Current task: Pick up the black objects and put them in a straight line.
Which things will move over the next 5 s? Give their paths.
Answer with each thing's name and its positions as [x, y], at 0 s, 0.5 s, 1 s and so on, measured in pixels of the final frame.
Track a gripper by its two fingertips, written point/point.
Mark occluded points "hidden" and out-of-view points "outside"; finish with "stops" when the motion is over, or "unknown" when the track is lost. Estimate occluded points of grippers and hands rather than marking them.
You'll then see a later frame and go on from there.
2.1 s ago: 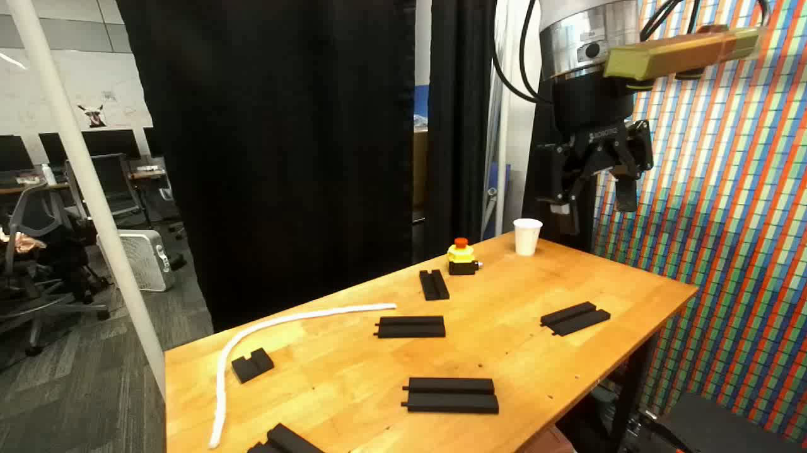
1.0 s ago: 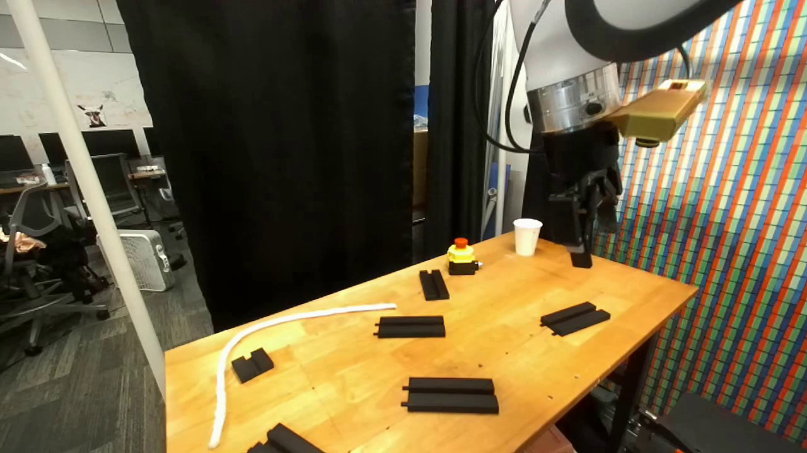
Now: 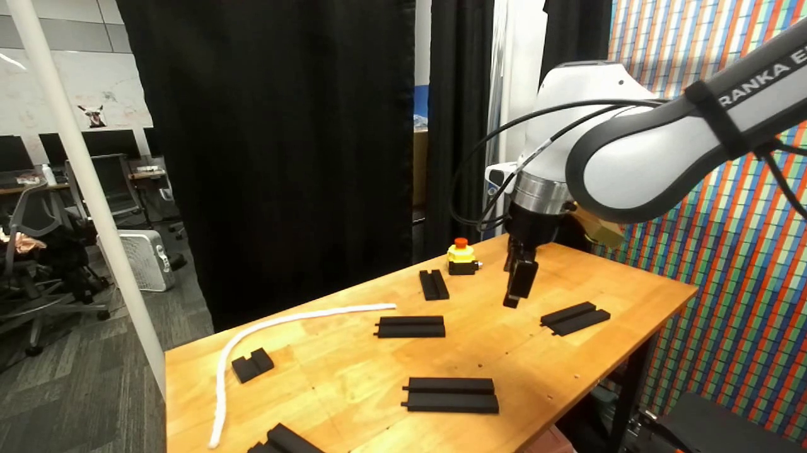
gripper: [508, 271]/[509, 303] [483, 328]/[498, 359] [471, 359]/[489, 389] [462, 365]/[472, 394] [457, 369]/[461, 398] [457, 371]/[457, 402] [461, 368]/[457, 400] [459, 371]/[453, 404] [455, 375]/[450, 409] stops

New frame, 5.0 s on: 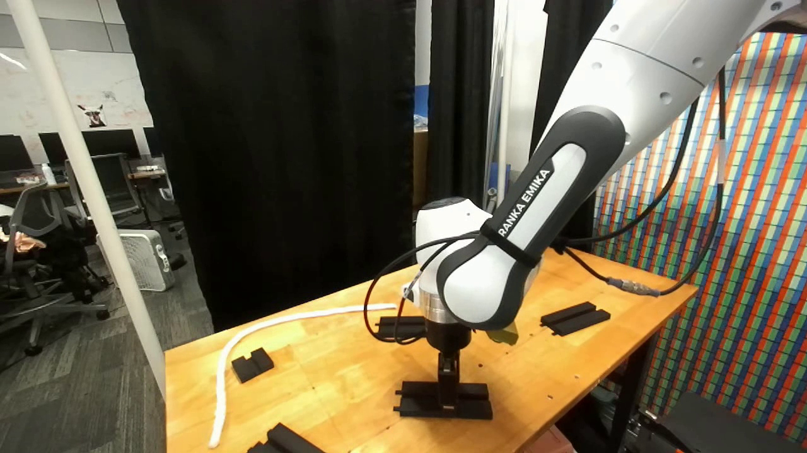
black grooved track piece: [445, 399] [445, 396] [448, 389] [470, 367] [493, 345] [505, 331] [511, 325] [516, 325] [517, 326] stops
gripper: [450, 376]/[449, 413] [449, 372]/[445, 409] [451, 375]/[447, 405] [451, 376]/[451, 404] [485, 348]/[492, 369] [505, 316]/[517, 333] [508, 317]/[524, 333] [512, 317]/[528, 332] [513, 318]/[529, 334] stops

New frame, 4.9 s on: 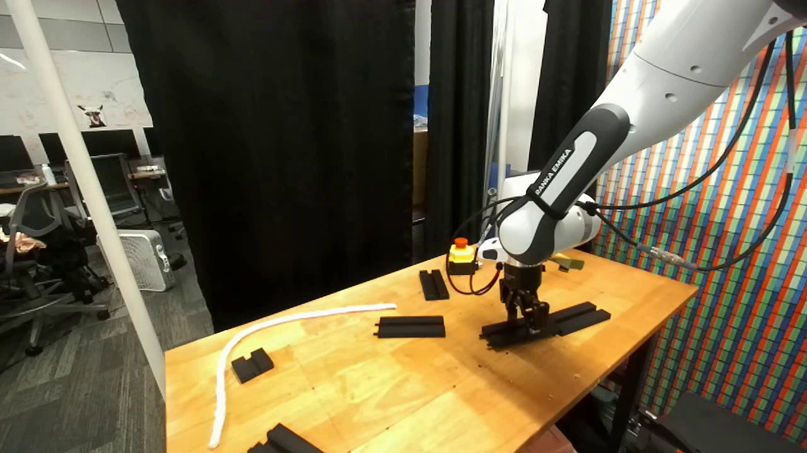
black grooved track piece: [576, 318] [578, 318] [580, 317] [580, 317] [580, 316] [583, 316] [588, 316] stops
gripper: [513, 324]/[531, 339] [515, 324]/[533, 339] [517, 326]/[536, 340] [516, 326]/[537, 340] [516, 325]/[537, 339] [518, 323]/[537, 338] [520, 320]/[537, 337] [522, 320]/[537, 336] [524, 320]/[543, 342] [524, 318]/[544, 339] [515, 292]/[533, 311]

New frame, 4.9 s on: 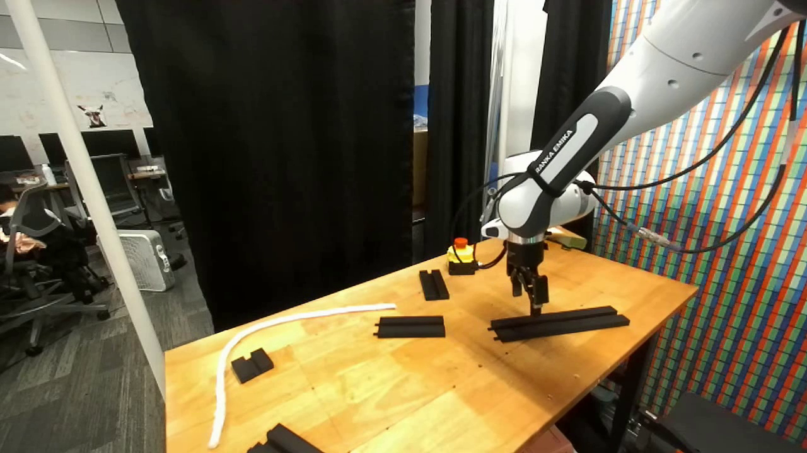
gripper: [518, 297]/[536, 316] [489, 270]/[503, 287] [459, 271]/[465, 288] [444, 286]/[445, 304] [432, 297]/[429, 315] [422, 305]/[417, 325] [423, 313]/[416, 333] [424, 315]/[417, 335] [421, 319]/[415, 339] stops

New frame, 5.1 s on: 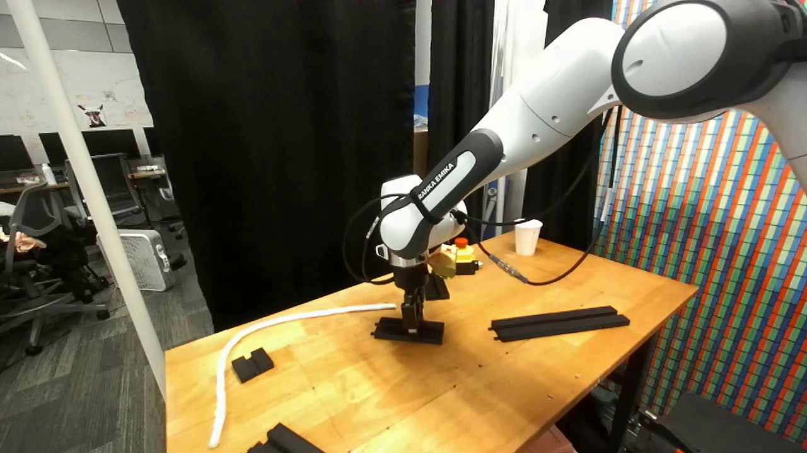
black grooved track piece: [410, 330] [426, 329] [442, 333] [454, 335] [460, 334] [463, 333] [465, 331] [468, 327] stops
gripper: [420, 324]/[416, 339] [435, 321]/[434, 336] [449, 326]/[452, 341] [460, 328]/[466, 342] [464, 326]/[473, 340] [465, 325]/[476, 339] [467, 324]/[478, 337] [471, 318]/[480, 333] stops

